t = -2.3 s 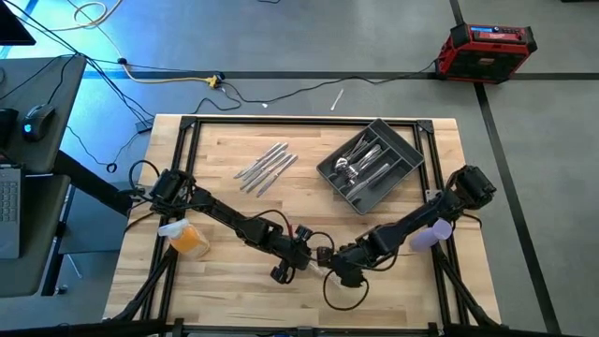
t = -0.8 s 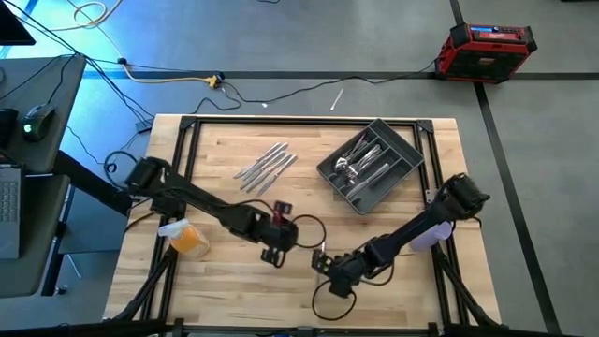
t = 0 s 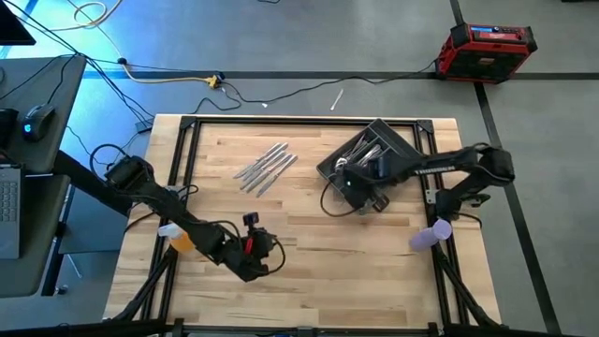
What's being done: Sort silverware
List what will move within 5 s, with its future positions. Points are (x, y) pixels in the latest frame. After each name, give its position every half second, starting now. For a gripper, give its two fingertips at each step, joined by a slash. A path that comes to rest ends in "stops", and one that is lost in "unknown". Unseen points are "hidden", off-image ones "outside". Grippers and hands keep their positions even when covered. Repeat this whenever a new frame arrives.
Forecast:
silver table knife: (277, 176) (277, 176) (277, 176) (277, 176) (277, 176) (279, 178) (286, 190) (305, 239) (318, 265) (319, 268) (322, 270)
robot's left gripper: (277, 237)/(278, 241) (278, 237)/(278, 241) (278, 236)/(279, 240) (273, 214)/(275, 218) (276, 180)/(279, 185) (275, 174)/(276, 176) (278, 193)/(278, 193) (300, 229)/(300, 229) (301, 261)/(301, 261) (317, 272)/(317, 272) (321, 264)/(321, 264)
robot's right gripper: (355, 191)/(355, 191) (368, 181)/(368, 181) (371, 175)/(370, 174) (361, 173)/(357, 164) (330, 210)/(329, 200) (329, 229)/(329, 219) (331, 233)/(331, 223) (330, 236)/(331, 225) (329, 270)/(331, 263) (323, 268)/(326, 263) (316, 271)/(320, 266)

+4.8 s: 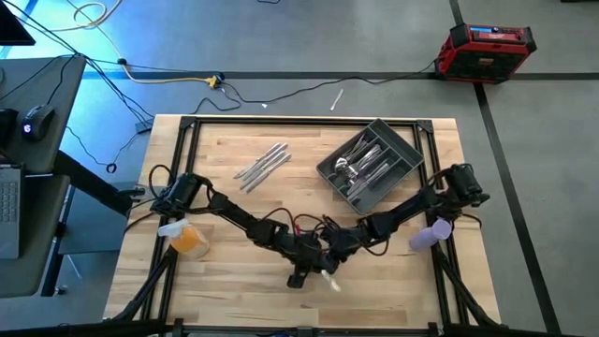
silver table knife: (322, 271) (323, 269) (323, 262) (324, 255) (322, 253) (321, 252) (323, 247) (326, 245) (323, 249) (319, 253) (315, 257)
robot's left gripper: (320, 267)/(320, 267) (321, 262)/(321, 262) (321, 254)/(321, 254) (312, 249)/(312, 249) (296, 245)/(296, 247) (301, 238)/(300, 247) (299, 246)/(299, 247) (297, 249)/(297, 250) (299, 252)/(299, 252) (301, 252)/(301, 252) (299, 239)/(298, 243)
robot's right gripper: (318, 270)/(322, 265) (316, 275)/(318, 269) (316, 277)/(318, 271) (324, 270)/(324, 270) (328, 259)/(328, 259) (328, 259)/(328, 259) (329, 260)/(329, 259) (343, 263)/(333, 256) (327, 254)/(319, 259) (324, 258)/(318, 263) (315, 258)/(314, 259)

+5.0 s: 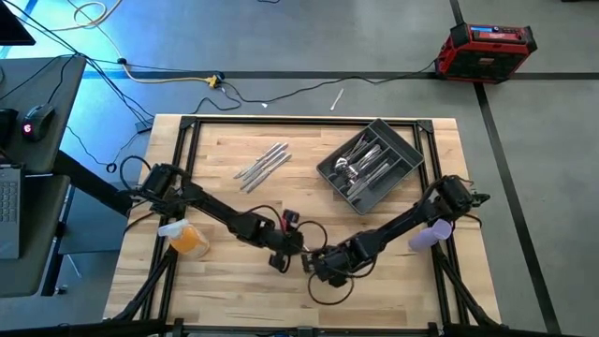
silver table knife: (315, 257) hidden hidden (361, 182) (363, 176) (364, 176) stops
robot's left gripper: (299, 239)/(298, 243) (281, 216)/(281, 221) (281, 215)/(282, 221) (283, 217)/(283, 223) (283, 218)/(284, 224) (282, 218)/(282, 224) (283, 217)/(283, 223) (283, 217)/(283, 223) (283, 219)/(283, 225) (282, 219)/(282, 225) (264, 204)/(266, 210)
robot's right gripper: (315, 258)/(314, 259) (316, 224)/(316, 224) (350, 193)/(350, 193) (373, 182)/(373, 182) (373, 171)/(370, 165) (366, 186)/(363, 180) (365, 195)/(363, 192) (367, 187)/(367, 187) (366, 185)/(365, 184) (365, 179)/(362, 172) (314, 217)/(312, 208)

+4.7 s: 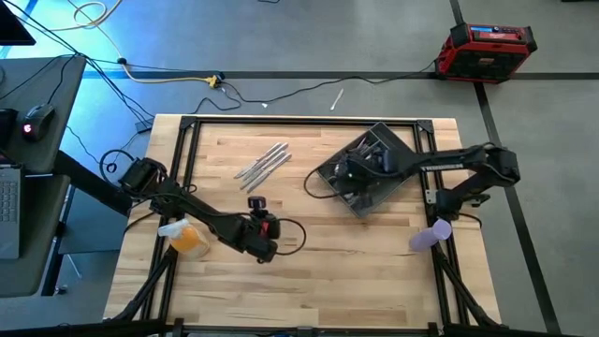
silver table knife: (269, 173) (269, 173) (269, 173) (277, 190) (286, 207) (285, 231) (285, 234) (287, 234) (313, 220) (349, 196) (368, 182)
robot's left gripper: (272, 214)/(273, 220) (266, 197)/(269, 202) (270, 171)/(274, 175) (277, 189)/(279, 193) (285, 211)/(285, 212) (289, 233)/(289, 233) (289, 233)/(289, 233) (289, 231)/(289, 231) (284, 229)/(284, 232) (275, 214)/(276, 217) (275, 213)/(276, 216)
robot's right gripper: (346, 187)/(344, 179) (306, 234)/(305, 225) (305, 240)/(304, 232) (305, 241)/(304, 232) (305, 241)/(304, 232) (304, 240)/(304, 232) (296, 236)/(295, 226) (290, 235)/(290, 232) (302, 233)/(302, 232) (355, 191)/(355, 191) (374, 174)/(374, 174)

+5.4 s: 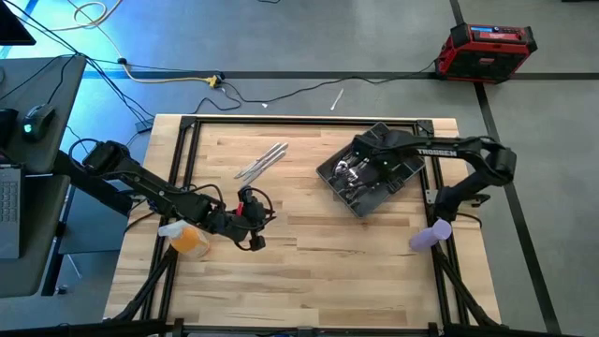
silver table knife: (263, 170) (263, 170) (263, 170) (263, 170) (264, 176) (265, 187) (271, 206) (291, 252) (293, 254) stops
robot's left gripper: (275, 213)/(276, 216) (275, 213)/(276, 216) (268, 200)/(270, 203) (252, 174)/(255, 178) (252, 173)/(252, 173) (259, 183)/(259, 183) (272, 220)/(272, 220) (285, 241)/(285, 241) (289, 264)/(289, 264) (292, 257)/(292, 257) (296, 258)/(296, 258)
robot's right gripper: (373, 177)/(373, 177) (381, 170)/(377, 164) (347, 187)/(346, 181) (302, 235)/(300, 228) (299, 249)/(299, 242) (298, 249)/(297, 242) (297, 248)/(297, 241) (299, 249)/(300, 243) (309, 257)/(310, 251) (308, 262)/(311, 252) (300, 263)/(303, 255)

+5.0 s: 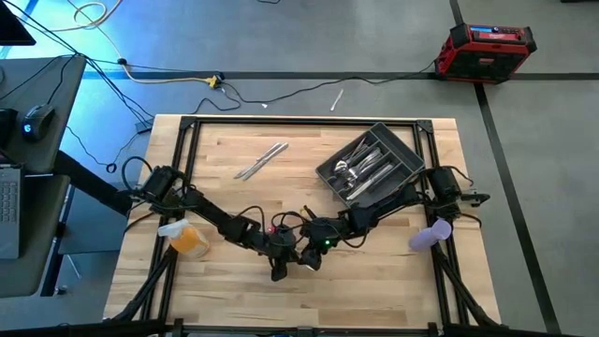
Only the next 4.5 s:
silver table knife: (294, 256) (294, 256) (294, 255) (293, 252) (292, 249) (291, 247) (291, 247) (291, 246) (300, 243) (316, 238)
robot's left gripper: (296, 258)/(296, 258) (297, 255)/(297, 255) (299, 252)/(299, 252) (299, 250)/(299, 250) (297, 260)/(297, 260) (279, 245)/(279, 254) (275, 242)/(275, 252) (275, 246)/(275, 249) stops
robot's right gripper: (300, 263)/(303, 255) (297, 268)/(300, 260) (296, 272)/(296, 262) (304, 263)/(304, 258) (305, 254)/(305, 254) (305, 252)/(305, 252) (304, 252)/(304, 252) (304, 253)/(304, 253) (304, 256)/(303, 254) (319, 254)/(309, 246)

